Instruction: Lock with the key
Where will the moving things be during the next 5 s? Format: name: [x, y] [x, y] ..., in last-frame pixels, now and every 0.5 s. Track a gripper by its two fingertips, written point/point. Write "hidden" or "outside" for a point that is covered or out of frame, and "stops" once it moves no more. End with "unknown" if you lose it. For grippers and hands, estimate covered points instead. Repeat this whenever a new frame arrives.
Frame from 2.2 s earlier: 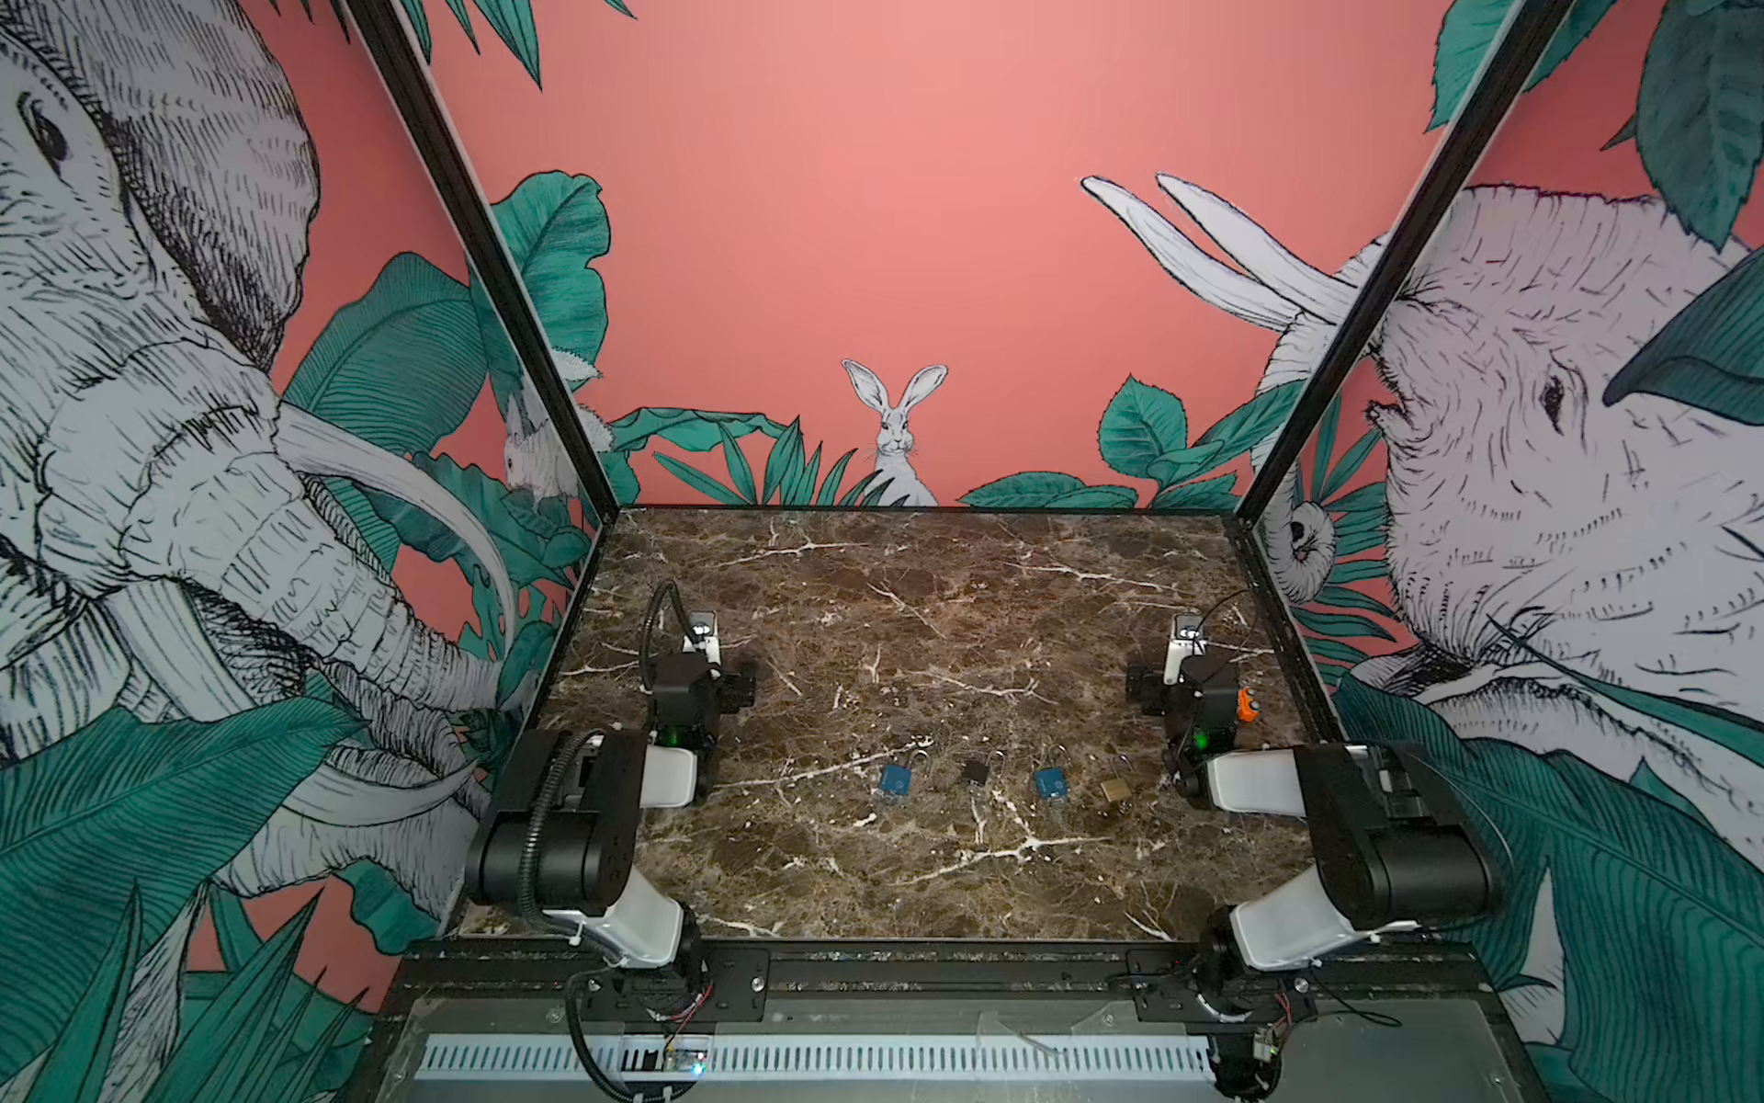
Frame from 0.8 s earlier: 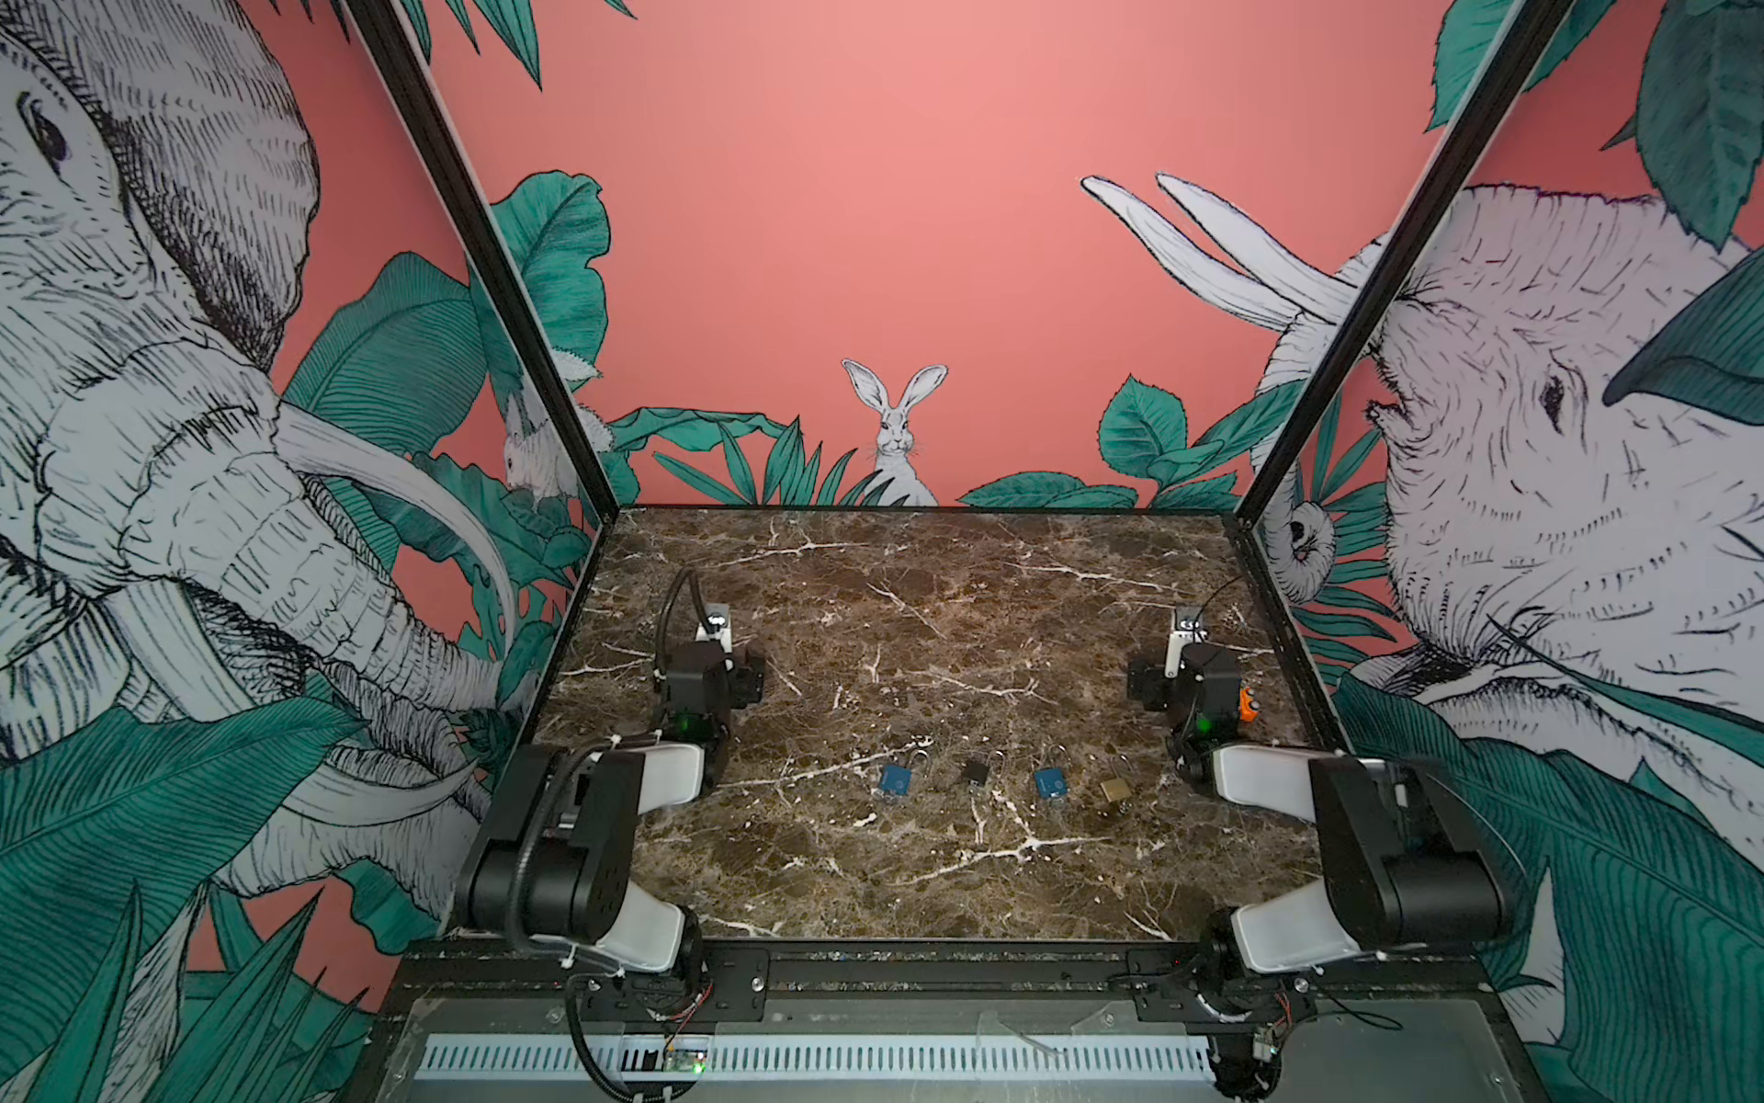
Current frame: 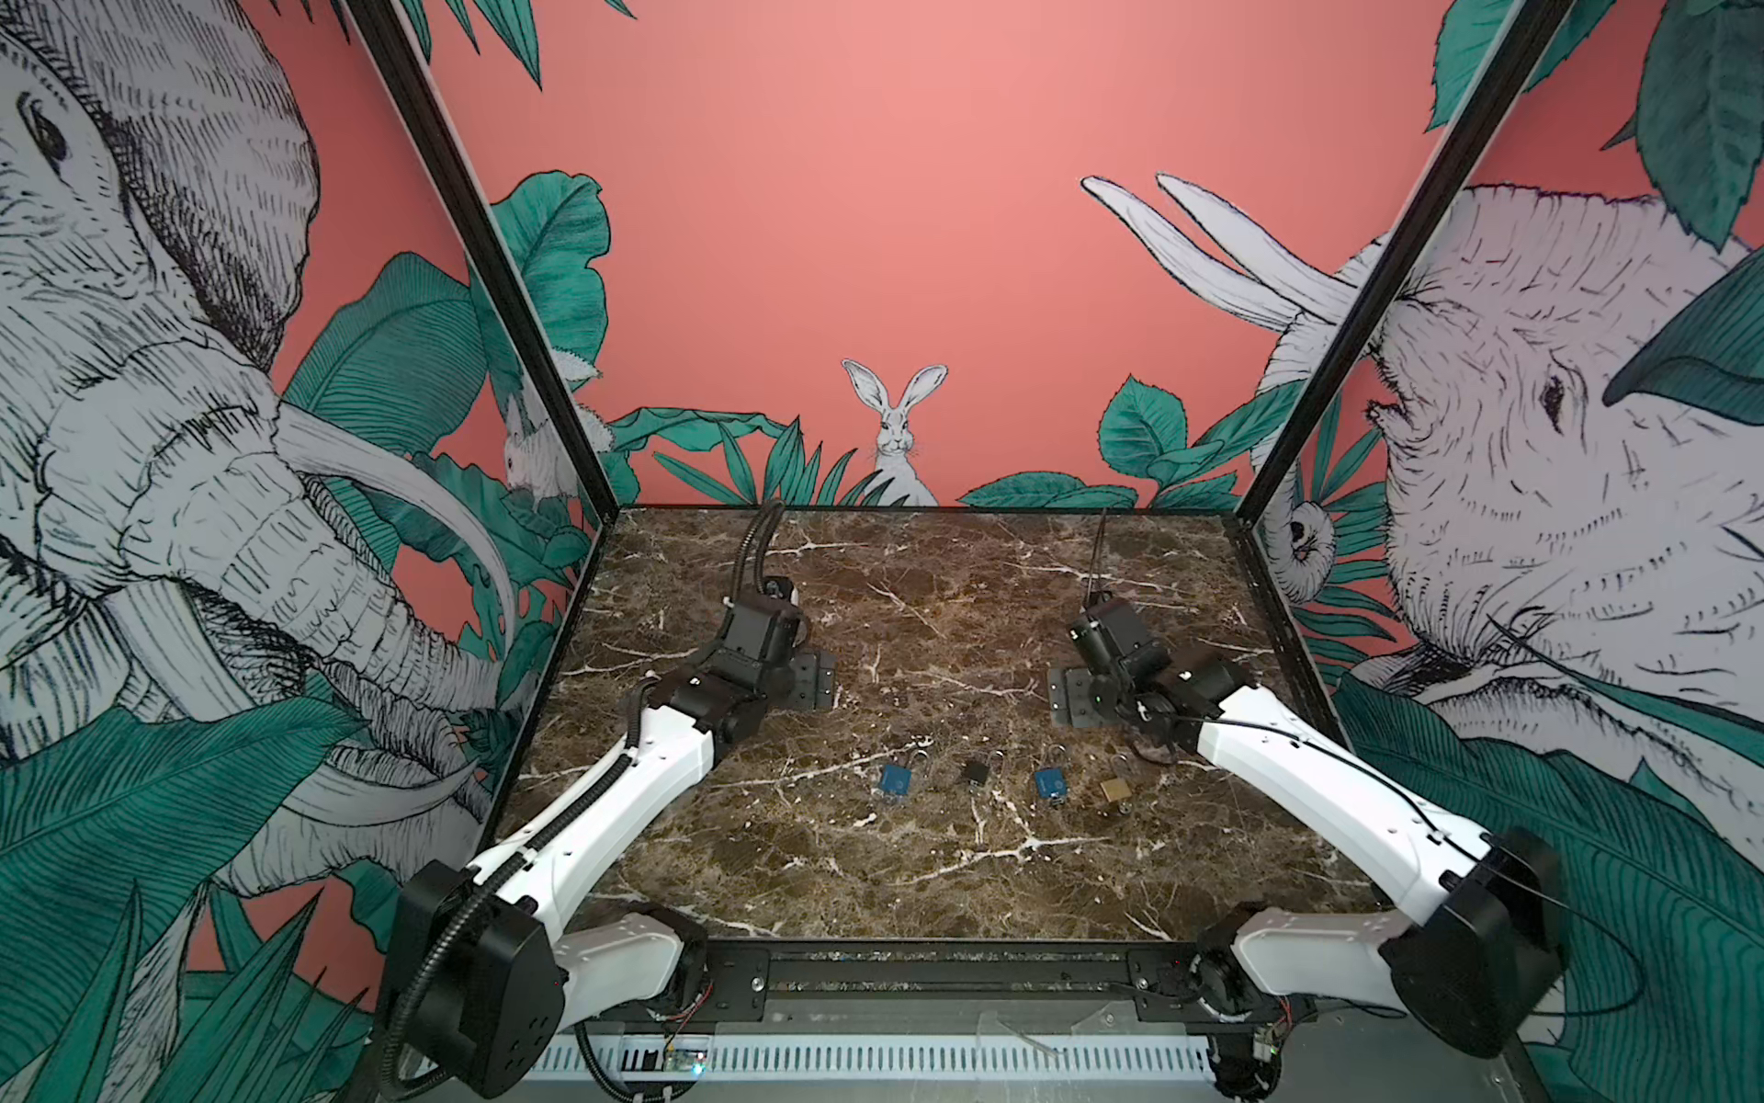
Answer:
robot's left gripper: [761, 664]/[826, 667] [825, 686]/[889, 698] [850, 691]/[910, 704] [855, 692]/[915, 707] [858, 695]/[917, 709] [862, 698]/[920, 713] [864, 701]/[922, 717] [865, 702]/[923, 719] [876, 686]/[933, 701] [915, 683]/[966, 687] [942, 681]/[983, 673]
robot's right gripper: [1057, 688]/[1125, 686] [1084, 773]/[1135, 779] [1098, 775]/[1132, 784] [1091, 782]/[1122, 790] [1091, 783]/[1121, 790] [1092, 785]/[1121, 792] [1092, 785]/[1120, 793] [1091, 783]/[1114, 791] [1077, 765]/[1099, 769] [1014, 726]/[1034, 722] [970, 727]/[988, 717]

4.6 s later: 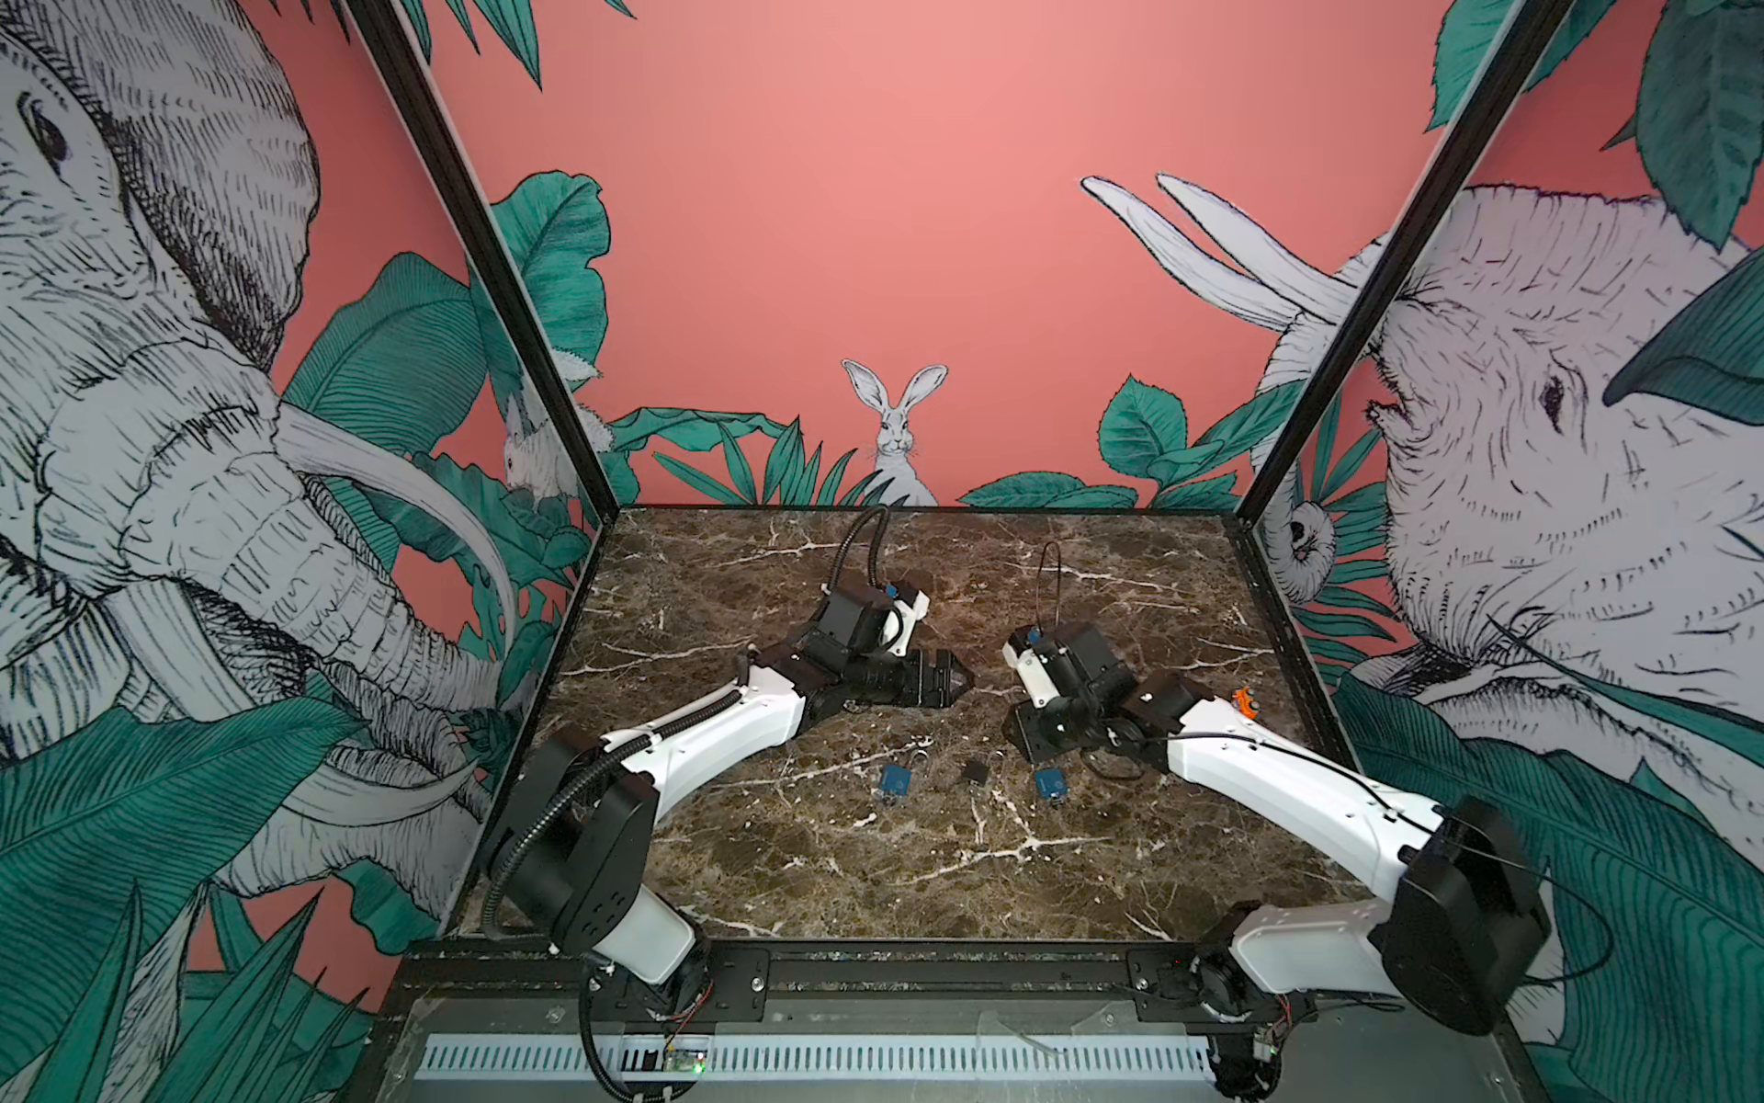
brass padlock: hidden hidden hidden hidden hidden [970, 689] [961, 641] [940, 653] stops
robot's left gripper: [926, 682]/[975, 681] [943, 683]/[982, 675] [952, 691]/[979, 683] [961, 694]/[976, 690] [970, 691]/[972, 690] [962, 661]/[963, 661] [931, 644]/[931, 642] [933, 636]/[933, 634] stops
robot's right gripper: [1001, 730]/[1020, 723] [966, 724]/[983, 714] [954, 723]/[971, 713] [946, 724]/[963, 713] [943, 716]/[963, 704] [970, 688]/[1004, 671] [955, 636]/[978, 618] [931, 656]/[948, 640] stops

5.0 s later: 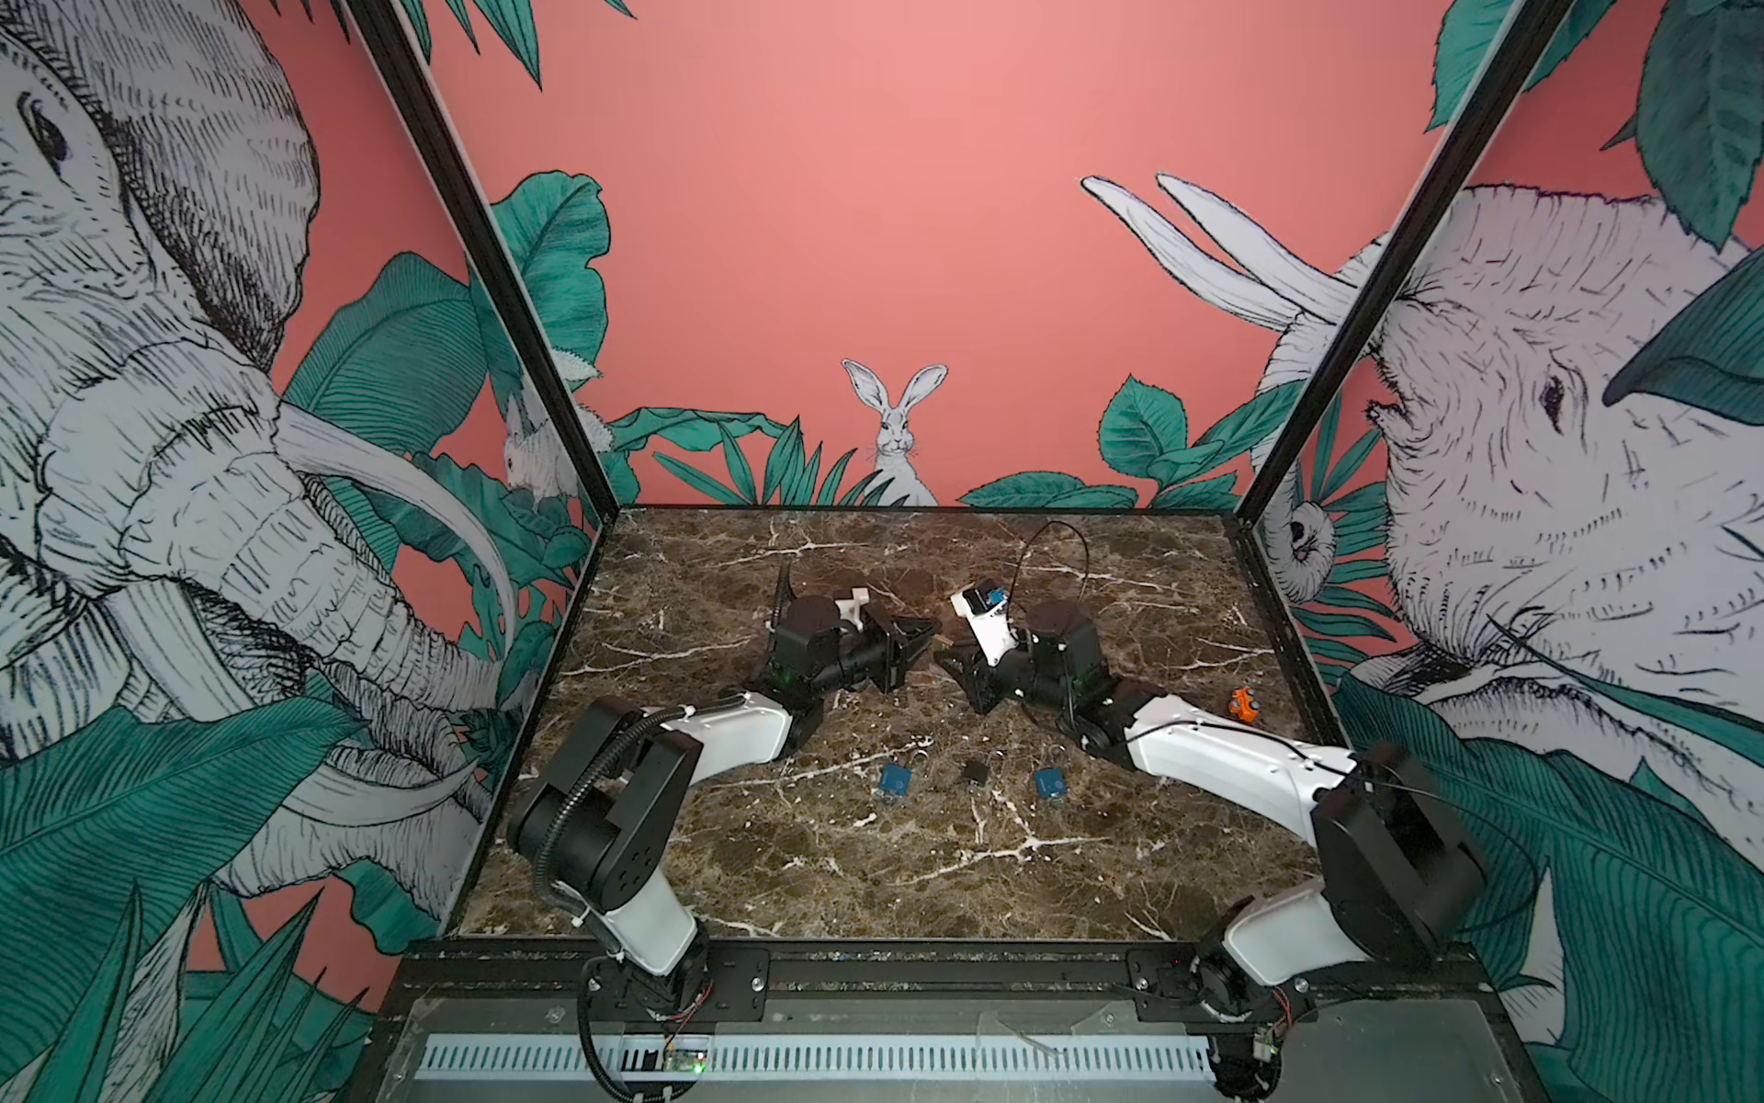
brass padlock: [932, 654] [937, 656] [962, 645] [973, 642] [972, 641] [975, 635] [981, 641] [984, 637] stops
robot's left gripper: [941, 627]/[941, 625] [947, 627]/[947, 625] [896, 603]/[912, 567] [915, 579]/[931, 576] [967, 608]/[974, 610] [966, 616]/[971, 616] stops
robot's right gripper: [933, 655]/[940, 650] [940, 655]/[943, 653] [971, 633]/[973, 633] [977, 651]/[978, 653] [977, 643]/[977, 645] stops

